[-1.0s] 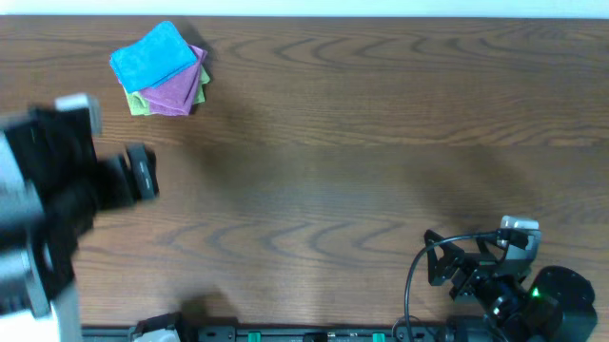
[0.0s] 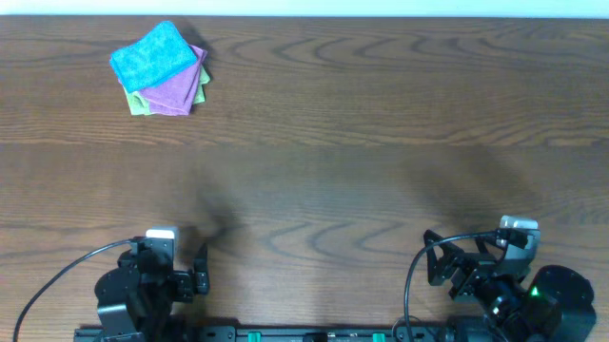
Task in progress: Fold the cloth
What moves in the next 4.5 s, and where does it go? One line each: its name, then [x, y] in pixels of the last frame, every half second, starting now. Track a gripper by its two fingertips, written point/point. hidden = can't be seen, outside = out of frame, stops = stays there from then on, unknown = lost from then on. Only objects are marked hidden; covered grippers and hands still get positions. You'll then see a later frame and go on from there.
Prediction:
robot's left gripper: [157, 239]/[206, 244] [169, 245]/[216, 254] stops
robot's right gripper: [427, 232]/[473, 234] [427, 232]/[473, 234] [427, 232]/[473, 234] [427, 232]/[473, 234] [441, 224]/[490, 232] [425, 230]/[472, 234] [415, 237]/[461, 235] stops

